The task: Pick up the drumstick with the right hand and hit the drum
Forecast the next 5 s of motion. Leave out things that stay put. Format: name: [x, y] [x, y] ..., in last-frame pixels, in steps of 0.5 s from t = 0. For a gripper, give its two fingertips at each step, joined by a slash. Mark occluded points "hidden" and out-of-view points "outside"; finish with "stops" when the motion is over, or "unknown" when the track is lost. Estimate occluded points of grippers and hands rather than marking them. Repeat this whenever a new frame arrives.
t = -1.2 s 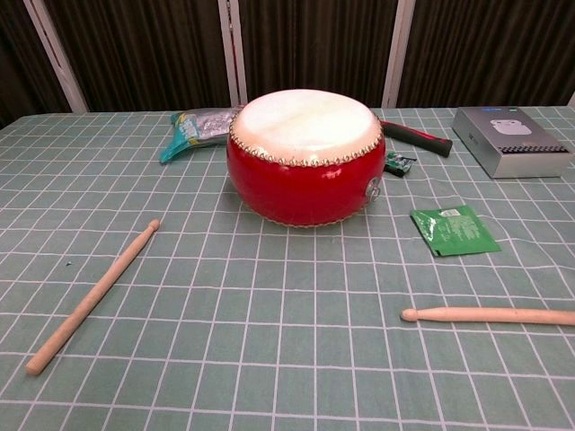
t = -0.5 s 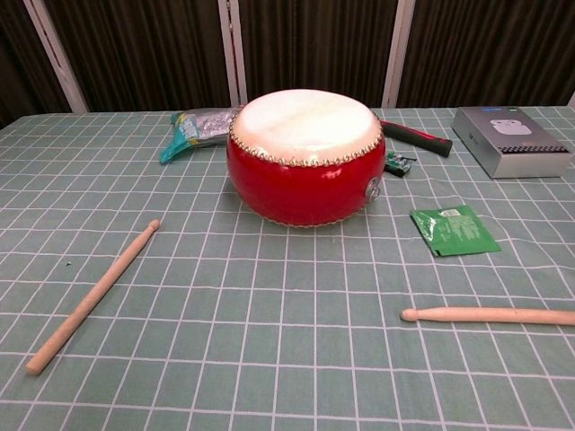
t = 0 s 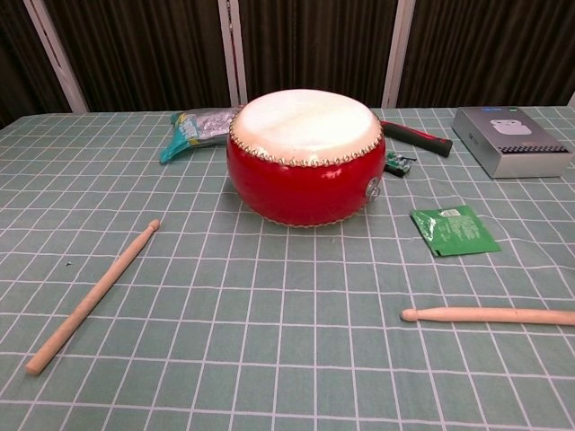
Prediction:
wooden drumstick: [509, 315] [509, 315] [509, 315] [509, 315] [508, 314] [505, 284] [515, 137] [504, 34] [448, 5] [401, 71] [388, 67]
right gripper: outside outside outside [573, 300]/[573, 335] [573, 305]/[573, 326] [571, 304]/[573, 324] outside [573, 13]/[571, 29] [521, 7]/[515, 23] [468, 55]/[467, 75] [455, 46]/[457, 69]

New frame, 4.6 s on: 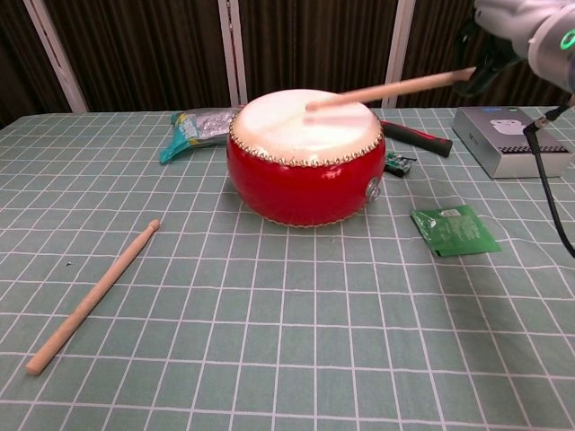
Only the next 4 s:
wooden drumstick: [393, 89] [387, 61] hidden hidden [392, 82] [462, 128] [475, 226] [489, 266] [494, 273]
right gripper: [459, 68]/[460, 89] [454, 40]/[456, 65] outside outside [456, 62]/[463, 89] [543, 114]/[549, 138] [543, 216]/[549, 237] [554, 250]/[564, 273] outside

